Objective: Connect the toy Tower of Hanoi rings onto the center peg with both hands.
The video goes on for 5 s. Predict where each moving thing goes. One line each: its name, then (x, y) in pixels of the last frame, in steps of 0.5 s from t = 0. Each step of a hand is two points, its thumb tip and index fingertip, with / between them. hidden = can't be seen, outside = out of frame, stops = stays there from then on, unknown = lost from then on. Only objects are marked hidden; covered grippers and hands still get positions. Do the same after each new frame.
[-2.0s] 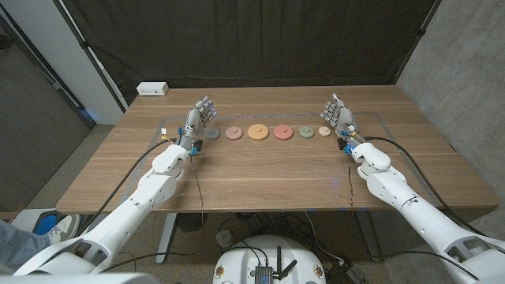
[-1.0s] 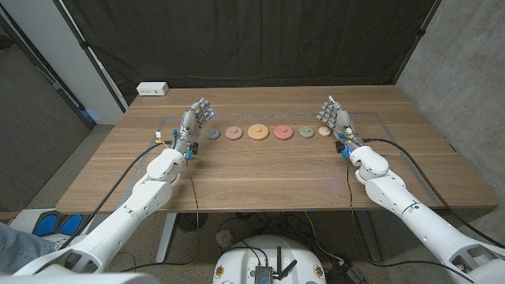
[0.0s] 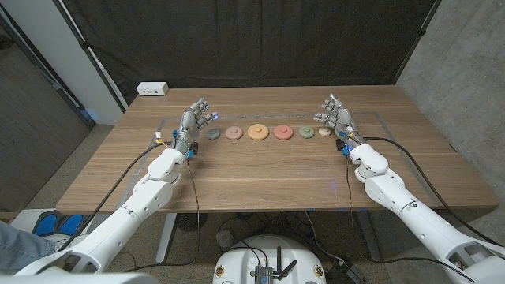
left robot hand: (203, 98)/(207, 102) (202, 98)/(207, 102) (201, 99)/(206, 103) (200, 100)/(205, 104) (200, 101)/(204, 105) (201, 103)/(203, 106) (205, 108)/(202, 106) (211, 112)/(203, 105) (214, 115)/(203, 104) stops
right robot hand: (331, 95)/(325, 100) (331, 94)/(325, 100) (330, 94)/(324, 100) (328, 94)/(322, 100) (325, 96)/(320, 101) (324, 98)/(320, 102) (323, 100)/(321, 103) (319, 104)/(322, 103) (316, 107)/(324, 102) (315, 110)/(325, 101) (314, 110)/(326, 99)

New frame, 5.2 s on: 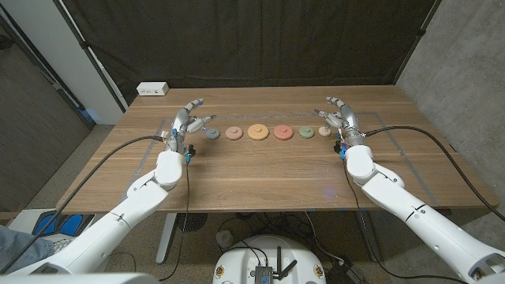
left robot hand: (216, 116)/(202, 99) (215, 117)/(201, 98) (214, 118)/(200, 98) (213, 118)/(200, 99) (214, 121)/(203, 101) (214, 124)/(207, 103) (215, 127)/(210, 106) (215, 130)/(209, 110) (216, 132)/(209, 114) stops
right robot hand: (314, 110)/(327, 98) (312, 111)/(326, 95) (313, 114)/(325, 96) (314, 117)/(324, 96) (314, 120)/(324, 99) (315, 124)/(323, 102) (315, 127)/(322, 106) (314, 131)/(320, 111) (313, 134)/(318, 115) (310, 133)/(316, 116) (305, 133)/(312, 116)

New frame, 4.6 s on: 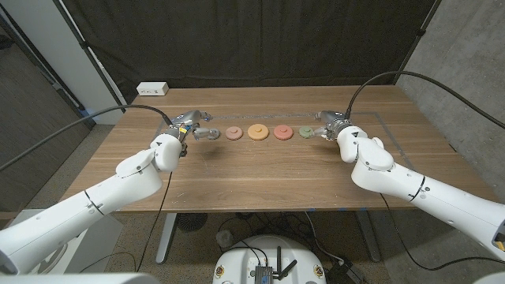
left robot hand: (216, 133)/(209, 116) (215, 133)/(208, 117) (212, 133)/(207, 117) (210, 133)/(205, 118) (209, 133)/(204, 118) (206, 134)/(202, 119) (205, 134)/(201, 119) stops
right robot hand: (309, 133)/(316, 116) (304, 133)/(311, 116) (302, 133)/(309, 115) (299, 133)/(305, 115) (295, 133)/(301, 115) (290, 133)/(295, 116) (286, 135)/(291, 116) (283, 135)/(288, 117) (281, 136)/(286, 118) stops

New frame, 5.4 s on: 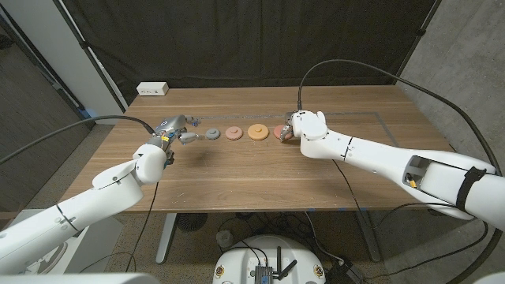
coral red ring: (283, 132) (283, 132) (283, 132) (282, 133) (282, 133) (283, 133) (284, 133) (285, 132) (283, 128) (281, 125) (276, 124)
right robot hand: (281, 141)/(286, 122) (281, 142)/(286, 123) (281, 142)/(286, 123) (281, 141)/(285, 124) (281, 141)/(285, 124) (281, 141)/(285, 124) (282, 141)/(286, 124) (283, 140)/(286, 123) (281, 136)/(285, 120) (279, 133)/(282, 117) (273, 132)/(277, 116)

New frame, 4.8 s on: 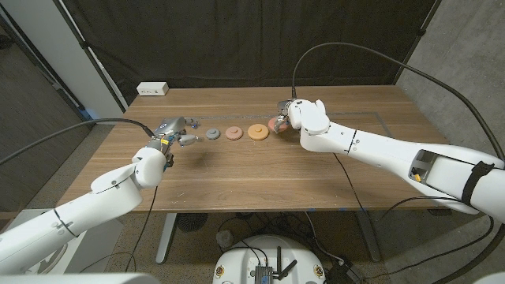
coral red ring: (278, 125) (271, 124) (266, 123) (262, 123) (260, 123) (257, 124) (256, 124) (257, 125) (258, 127) stops
right robot hand: (275, 133)/(279, 116) (269, 131)/(274, 115) (264, 130)/(268, 114) (260, 130)/(264, 114) (257, 130)/(262, 114) (255, 131)/(260, 115) (253, 131)/(258, 115) (254, 132)/(259, 116) (255, 134)/(260, 118) stops

